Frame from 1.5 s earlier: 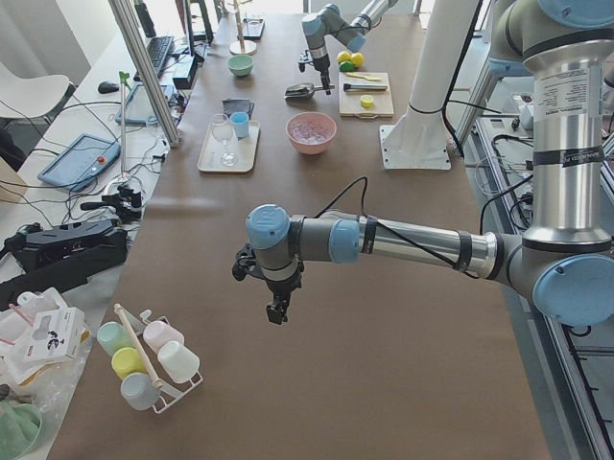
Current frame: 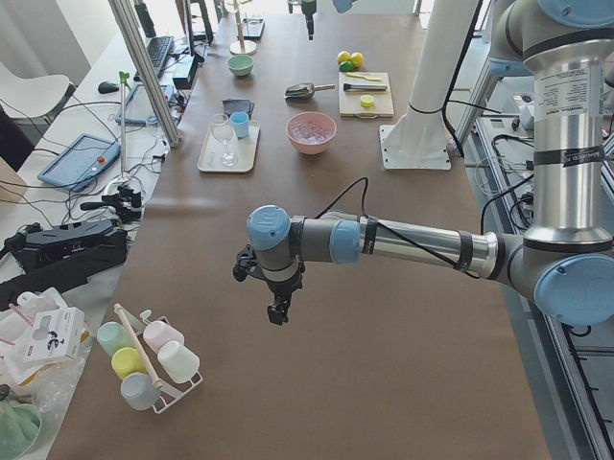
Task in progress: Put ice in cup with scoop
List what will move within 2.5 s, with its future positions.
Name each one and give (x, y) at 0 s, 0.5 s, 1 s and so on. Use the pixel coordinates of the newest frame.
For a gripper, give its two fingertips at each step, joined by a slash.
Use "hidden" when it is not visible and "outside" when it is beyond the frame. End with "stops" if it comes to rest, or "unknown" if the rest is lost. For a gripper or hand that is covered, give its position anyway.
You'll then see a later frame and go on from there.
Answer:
robot's right gripper: (310, 37)/(308, 26) (309, 9)/outside (311, 3)/outside stops

